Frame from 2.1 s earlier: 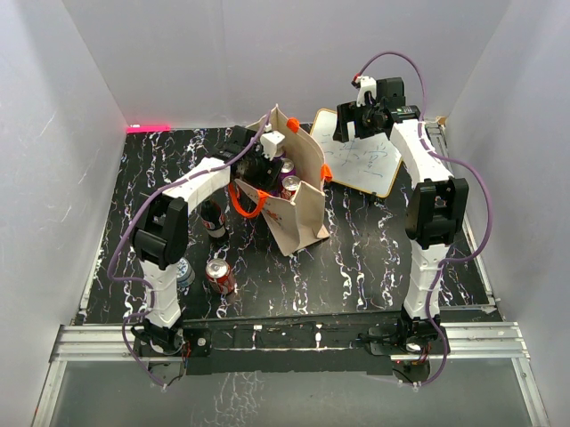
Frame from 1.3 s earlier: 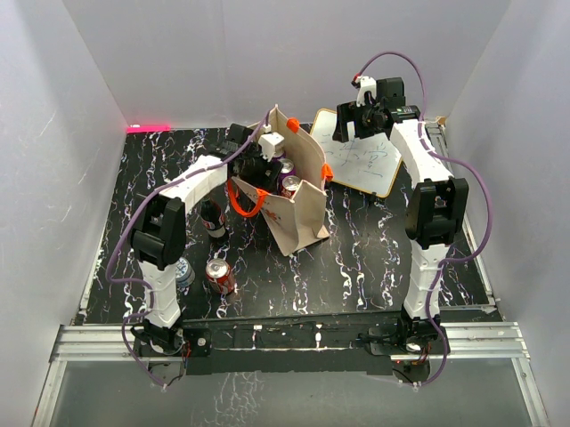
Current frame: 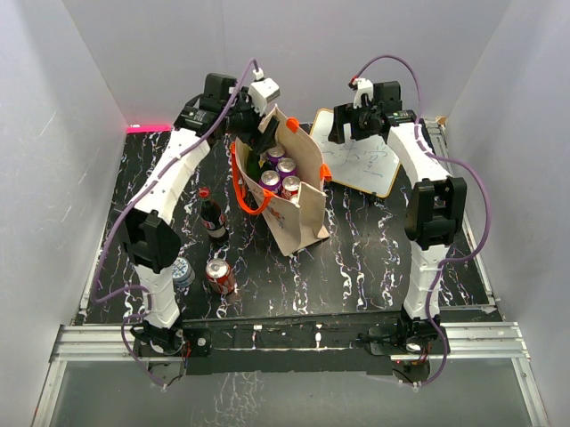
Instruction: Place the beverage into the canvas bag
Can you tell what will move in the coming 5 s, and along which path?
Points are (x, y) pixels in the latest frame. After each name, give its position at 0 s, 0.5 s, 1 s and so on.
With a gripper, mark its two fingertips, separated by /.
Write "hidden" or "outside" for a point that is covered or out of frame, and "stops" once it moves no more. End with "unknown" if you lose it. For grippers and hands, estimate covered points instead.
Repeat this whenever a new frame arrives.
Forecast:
red soda can: (220, 276) (220, 276) (220, 276) (220, 276) (222, 276) (222, 275) (232, 253) (252, 200) (268, 166) (277, 174) (277, 183)
robot's left gripper: (258, 126)/(276, 144) (228, 129)/(250, 152) (214, 190)/(226, 219) (215, 248)/(215, 279) (219, 249)/(219, 279) (221, 258)/(220, 284) (224, 257)/(225, 276) (244, 186)/(250, 208) (255, 147)/(267, 165) (270, 161)/(280, 175) (267, 173)/(274, 190)
robot's right gripper: (330, 138)/(353, 132) (329, 135)/(352, 130) (326, 145)/(350, 140) (324, 151)/(348, 144) (327, 154)/(352, 147) (329, 158)/(354, 150) (329, 158)/(354, 150) (332, 137)/(357, 128) (318, 146)/(339, 133) (314, 167)/(329, 157) (320, 173)/(322, 171)

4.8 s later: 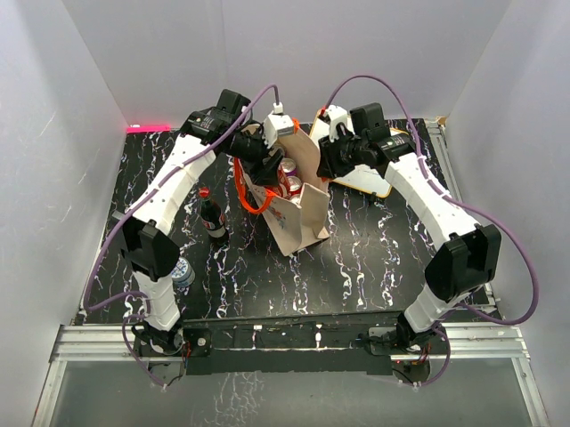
robot's left gripper: (270, 168)/(278, 184) (263, 181)/(268, 197) (265, 180)/(270, 196) (272, 186)/(277, 201) (272, 195)/(278, 210) (273, 197)/(280, 211) (274, 197)/(280, 211) (272, 197)/(280, 211) (267, 201)/(277, 217) (266, 198)/(279, 218) (265, 195)/(279, 216)
robot's right gripper: (318, 173)/(323, 170) (323, 170)/(325, 169) (323, 171)/(325, 169) (324, 172)/(327, 171) (325, 172)/(328, 170) (328, 171)/(331, 170) stops

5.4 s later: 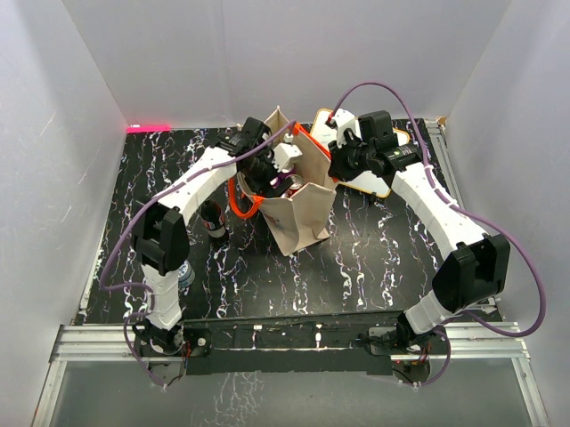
cola bottle with red cap: (213, 218) (213, 218) (213, 218) (213, 218) (213, 218) (213, 218) (212, 218) (212, 217) (212, 217) (212, 218) (206, 197)
robot's left gripper: (261, 185)/(276, 207) (264, 173)/(280, 196) (266, 143)/(284, 169) (210, 142)/(234, 168) (194, 189)/(217, 208) (197, 192)/(217, 205) (205, 197)/(215, 203) (206, 197)/(213, 202) (203, 198)/(215, 206) (204, 200)/(211, 205) (205, 187)/(212, 192)

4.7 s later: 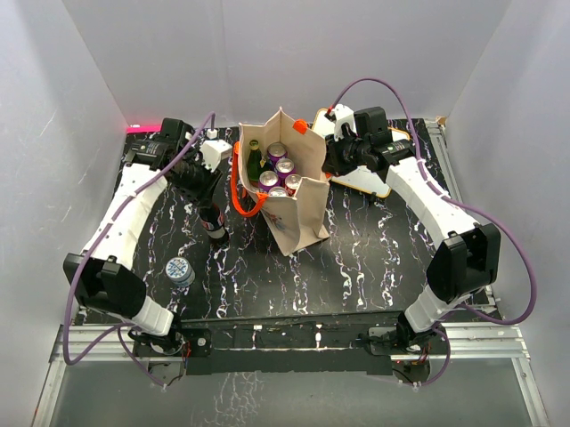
cola bottle with red cap: (212, 218) (202, 186) (193, 154) (201, 129) (229, 111) (262, 119) (282, 131) (293, 145) (295, 154) (289, 168) (289, 173)
robot's left gripper: (204, 200)/(211, 205) (200, 176)/(207, 181) (183, 128)/(191, 133) (189, 89)/(198, 94) (221, 77)/(229, 82) (263, 84)/(270, 90) (279, 106)/(285, 110) (291, 113)/(296, 117) (290, 120)/(295, 124) (287, 138)/(291, 142) (293, 151)/(297, 155)
robot's right gripper: (324, 168)/(327, 166) (322, 169)/(329, 165) (317, 162)/(332, 152) (318, 150)/(334, 136) (303, 156)/(315, 136) (303, 180)/(310, 158) (302, 201)/(307, 184) (307, 193)/(308, 189) (314, 198)/(315, 196) stops

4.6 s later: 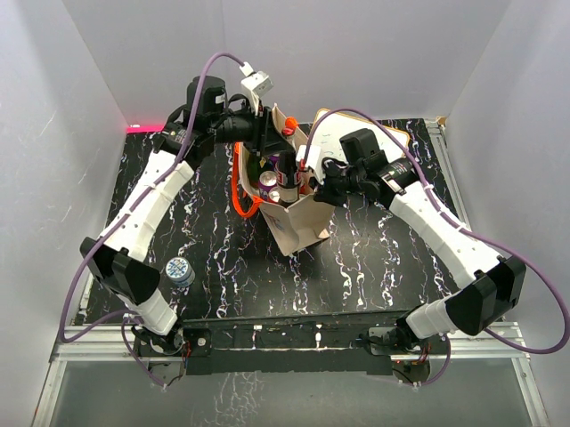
robot's left gripper: (288, 141)/(292, 146) (294, 152)/(298, 156) (291, 151)/(295, 156) (299, 143)/(300, 143) (298, 146)/(299, 147) (296, 168)/(299, 173) (302, 169)/(304, 181) (316, 178)/(314, 195) (328, 194)/(322, 211) (330, 206)/(328, 214) (322, 197)/(321, 205)
robot's right gripper: (314, 198)/(314, 196) (313, 198)/(314, 195) (312, 196)/(313, 194) (312, 196)/(313, 193) (315, 200)/(316, 197) (321, 211)/(324, 202) (319, 211)/(322, 202) (321, 207)/(322, 202) stops

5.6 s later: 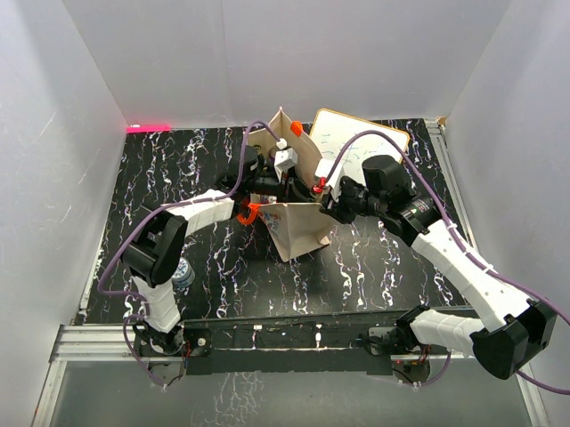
robot's left gripper: (316, 198)/(316, 207) (314, 199)/(314, 208) (313, 200)/(313, 209) (312, 199)/(312, 209) (311, 199)/(311, 210) (311, 199)/(311, 209) (298, 172)/(300, 198) (280, 162)/(285, 190) (257, 145)/(272, 175) (225, 136)/(254, 156) (218, 134)/(248, 153)
robot's right gripper: (320, 209)/(323, 201) (313, 203)/(322, 188) (306, 181)/(319, 169) (306, 192)/(318, 181) (305, 195)/(313, 187) (303, 195)/(309, 189) (306, 195)/(312, 189) (305, 187)/(311, 181) (297, 196)/(302, 189) (286, 195)/(291, 189) (278, 205)/(288, 191)

